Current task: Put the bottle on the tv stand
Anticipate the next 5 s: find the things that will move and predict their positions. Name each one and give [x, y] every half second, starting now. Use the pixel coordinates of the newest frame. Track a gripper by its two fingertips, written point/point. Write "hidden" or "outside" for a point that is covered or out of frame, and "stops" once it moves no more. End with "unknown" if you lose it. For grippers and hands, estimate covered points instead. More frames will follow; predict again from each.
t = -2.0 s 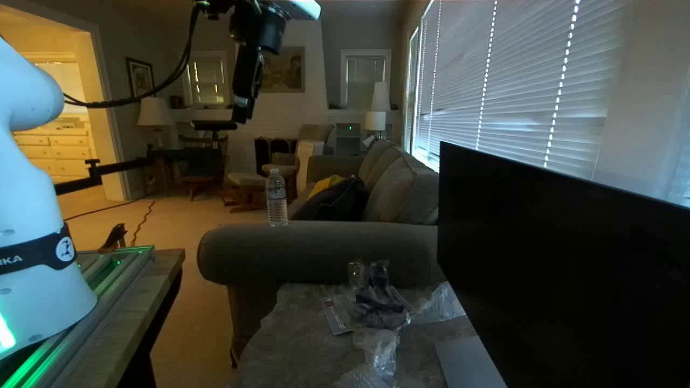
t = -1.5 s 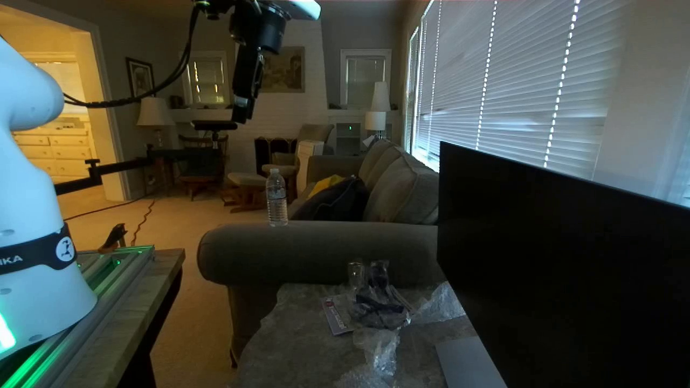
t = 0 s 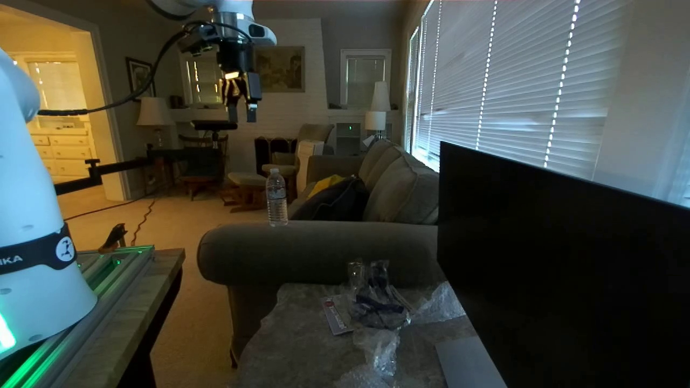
gripper: [252, 122]/[236, 123] [261, 125]/[241, 125] [265, 132]/[244, 130] [267, 137]/[246, 134] [268, 138]/[248, 135] [271, 147]/[250, 145] [274, 150]/[251, 149] [278, 154]/[256, 153] [285, 160]/[263, 158] [289, 163]/[267, 161] [290, 164]/[268, 163]

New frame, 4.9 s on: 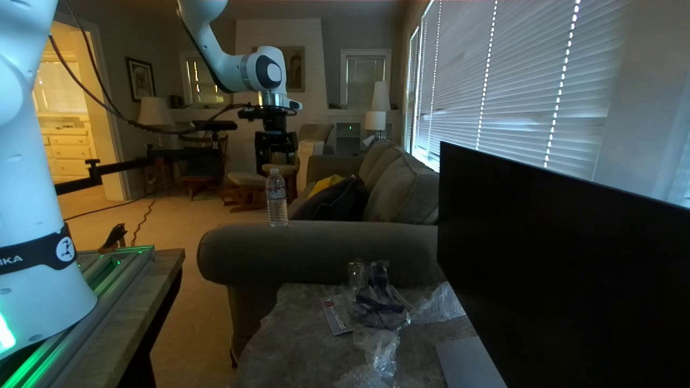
clear plastic water bottle: [276, 199] [276, 199] [276, 199] [276, 199] [276, 199] [276, 199] [276, 199] [276, 199] [276, 195] [280, 185] [294, 188]
gripper: [290, 163]/[268, 162] [289, 165]/[269, 164] [288, 167]/[268, 166] [286, 169]/[270, 168] [284, 171]/[270, 170] [282, 173]/[270, 173] [280, 173]/[269, 172] [279, 173]/[272, 172] [279, 169]/[272, 169] [282, 153]/[275, 153] [298, 149]/[292, 148]

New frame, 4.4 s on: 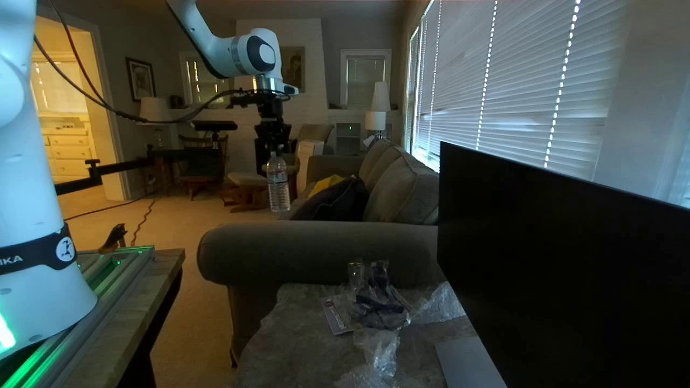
clear plastic water bottle: [277, 184] [291, 188] [305, 191] [318, 196] [326, 206] [326, 217] [329, 223] [337, 237] [345, 260] [339, 282] [336, 298]
gripper: [280, 156]/[273, 156] [295, 149]/[289, 148] [311, 155]/[305, 154] [323, 164]/[318, 162] [333, 174]/[328, 171] [331, 185]/[328, 181] [331, 189]/[328, 185] [341, 198]/[339, 194] [348, 224]/[348, 218] [341, 247]/[342, 240] [338, 260]/[339, 253]

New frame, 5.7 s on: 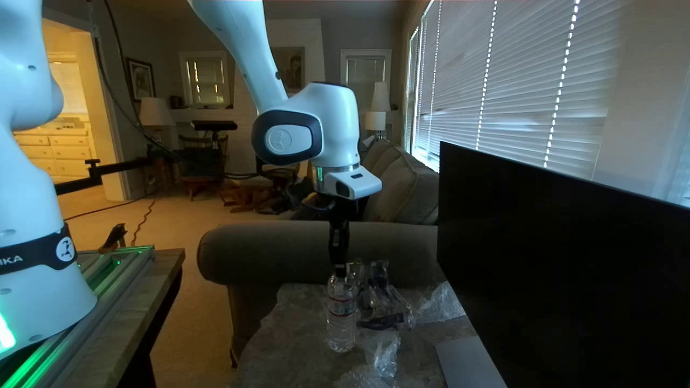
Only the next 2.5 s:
gripper: [342, 275]/[344, 267] [343, 280]/[344, 272] [345, 283]/[346, 271] [344, 275]/[344, 253] [324, 244]/[325, 226] [319, 212]/[322, 200]

